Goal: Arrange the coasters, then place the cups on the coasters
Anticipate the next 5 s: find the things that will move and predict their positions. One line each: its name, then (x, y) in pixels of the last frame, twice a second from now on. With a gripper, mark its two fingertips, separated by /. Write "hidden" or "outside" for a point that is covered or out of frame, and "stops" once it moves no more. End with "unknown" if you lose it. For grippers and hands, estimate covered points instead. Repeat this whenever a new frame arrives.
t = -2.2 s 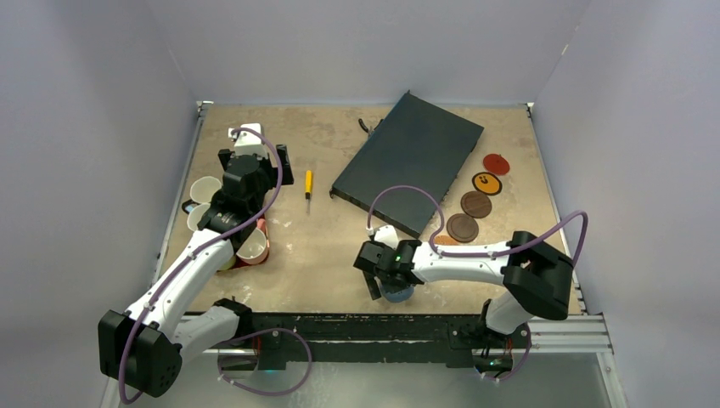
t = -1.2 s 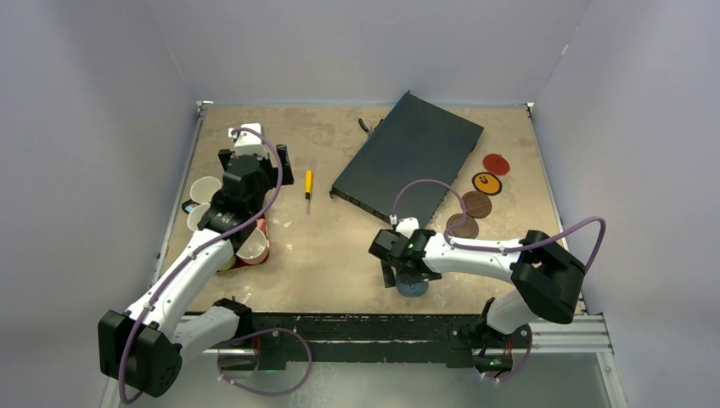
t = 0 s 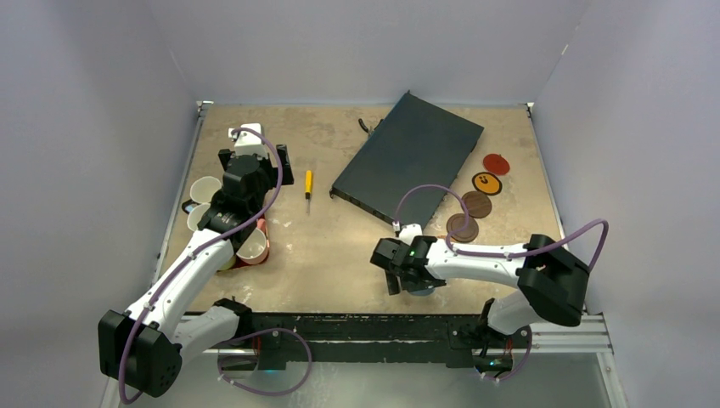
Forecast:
robot's left gripper: (250, 162)/(285, 159) (250, 162)/(285, 159) (251, 162)/(286, 160) (252, 162)/(287, 160) (252, 162)/(287, 160) (253, 163)/(288, 161) (243, 171)/(271, 167) (248, 175)/(265, 173) (253, 181)/(260, 180) stops
robot's right gripper: (398, 287)/(430, 283) (404, 290)/(435, 285) (405, 287)/(437, 283) (407, 284)/(439, 280) (399, 278)/(431, 274) (377, 234)/(409, 229) (384, 191)/(414, 186) (382, 212)/(410, 205) (383, 217)/(410, 210) (385, 223)/(412, 217) (385, 224)/(411, 218)

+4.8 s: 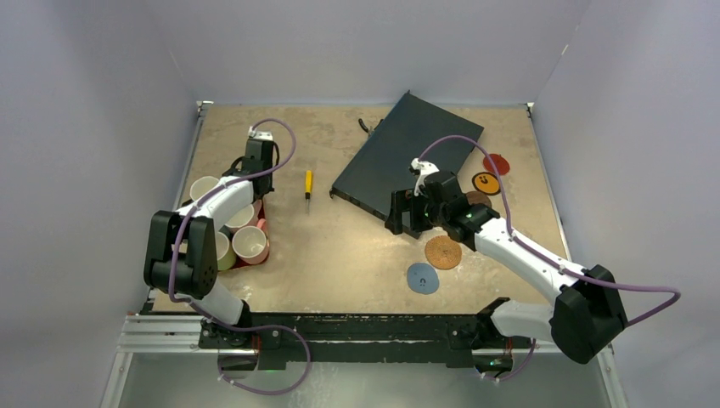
white mug with black rim and handle: hidden hidden hidden hidden hidden hidden hidden (246, 183) hidden hidden (298, 214)
robot's left gripper: (255, 185)/(257, 185) (253, 177)/(255, 178) (249, 165)/(249, 165) (247, 163)/(252, 163) (232, 170)/(252, 168) (248, 182)/(258, 182) (258, 190)/(259, 190) (257, 182)/(257, 182) (256, 156)/(256, 156) (279, 146)/(279, 146) (308, 201)/(309, 201)

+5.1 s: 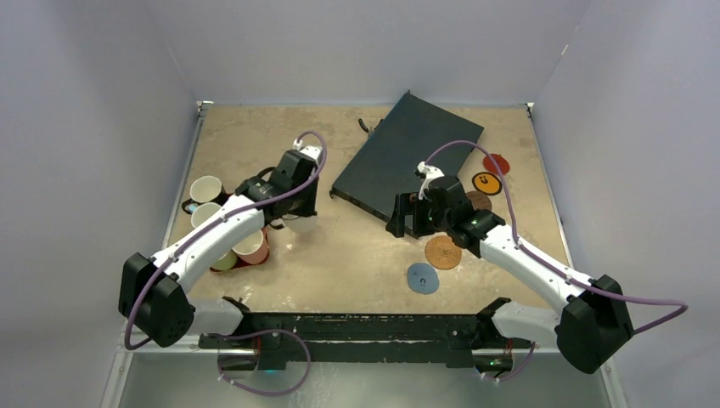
white mug with black rim and handle: (298, 214) (325, 229) (333, 232) stops
robot's left gripper: (312, 207)/(312, 207) (337, 223)/(338, 223) (345, 226)/(350, 227) (334, 202)/(353, 209) (317, 202)/(332, 210) (330, 213)/(335, 217) (324, 219)/(324, 219) (317, 231)/(317, 231) (317, 233)/(329, 229) (295, 222)/(317, 214) (259, 191)/(282, 182)
robot's right gripper: (386, 226)/(412, 222) (386, 224)/(413, 220) (388, 222)/(415, 220) (389, 223)/(416, 220) (390, 222)/(417, 219) (391, 224)/(419, 221) (391, 224)/(419, 221) (378, 233)/(406, 228) (335, 260)/(362, 248) (330, 259)/(353, 251) (338, 253)/(344, 251)

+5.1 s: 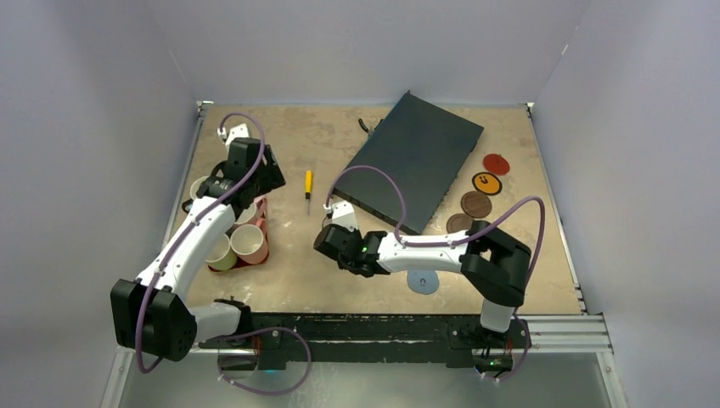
white mug with black rim and handle: (336, 233) (347, 215) (415, 166) (488, 145) (504, 147) stops
robot's left gripper: (255, 186)/(278, 177) (250, 157)/(277, 152) (262, 163)/(288, 162) (269, 162)/(293, 162) (275, 162)/(298, 163) (279, 163)/(302, 165) (282, 167)/(304, 169) stops
robot's right gripper: (342, 252)/(344, 252) (350, 235)/(353, 234) (423, 167)/(426, 166) (492, 156)/(495, 156) (507, 162)/(510, 162) (507, 158)/(509, 158) (505, 162)/(508, 162) (506, 162)/(508, 162) (504, 161)/(514, 159) (509, 162)/(525, 160) (513, 162)/(529, 160)

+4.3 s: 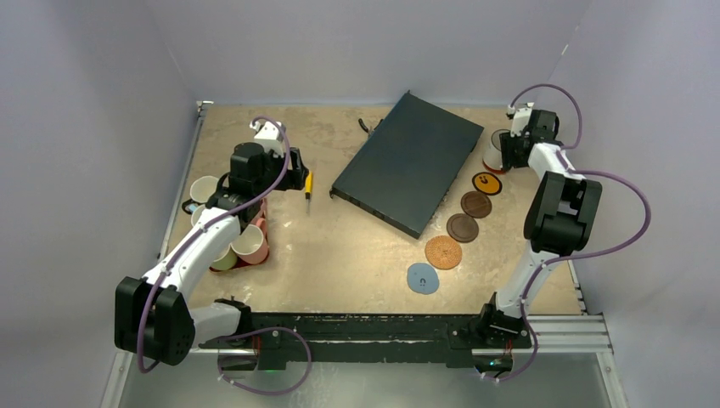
pale pink mug: (243, 213) (243, 213) (243, 213) (243, 213) (243, 213) (243, 213) (243, 213) (247, 213) (249, 210) (252, 188) (271, 193)
robot's left gripper: (285, 168)/(307, 171) (287, 168)/(309, 171) (284, 167)/(306, 170) (265, 170)/(289, 168) (233, 202)/(255, 191) (225, 223)/(242, 210) (228, 221)/(238, 213) (234, 224)/(240, 220) (233, 222)/(234, 221) (232, 188)/(233, 188) (274, 186)/(274, 186)
robot's right gripper: (507, 159)/(522, 157) (513, 162)/(528, 160) (510, 152)/(533, 151) (501, 159)/(525, 160) (494, 149)/(519, 150) (491, 149)/(515, 150) (488, 150)/(512, 150) (487, 150)/(512, 151) (487, 150)/(512, 151) (469, 154)/(491, 148) (385, 186)/(402, 167)

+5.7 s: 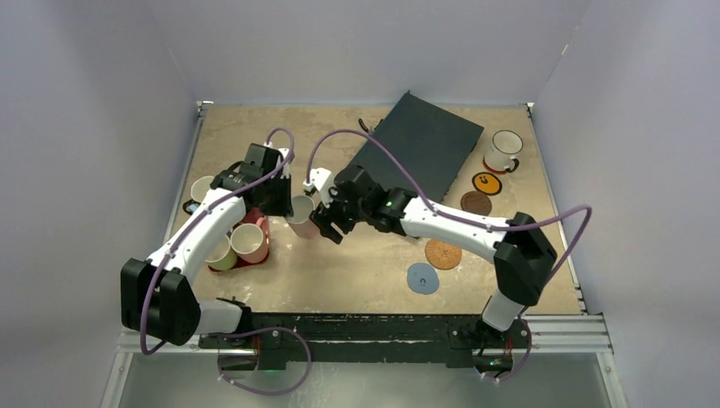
pale pink mug: (303, 216) (300, 225) (302, 224) (339, 196) (445, 144) (482, 146) (488, 161) (490, 168) stops
robot's left gripper: (292, 214)/(292, 214) (290, 223)/(291, 223) (285, 217)/(294, 218) (265, 178)/(290, 181) (245, 160)/(269, 157) (252, 152)/(275, 150) (257, 151)/(279, 149) (259, 152)/(281, 150) stops
robot's right gripper: (319, 232)/(331, 211) (314, 239)/(318, 233) (317, 236)/(318, 233) (350, 212)/(353, 209) (448, 161)/(451, 160) (485, 162)/(488, 161) (492, 176)/(495, 175) (495, 185)/(498, 184) (496, 182)/(499, 181) (494, 181)/(497, 180) (496, 177)/(510, 176)

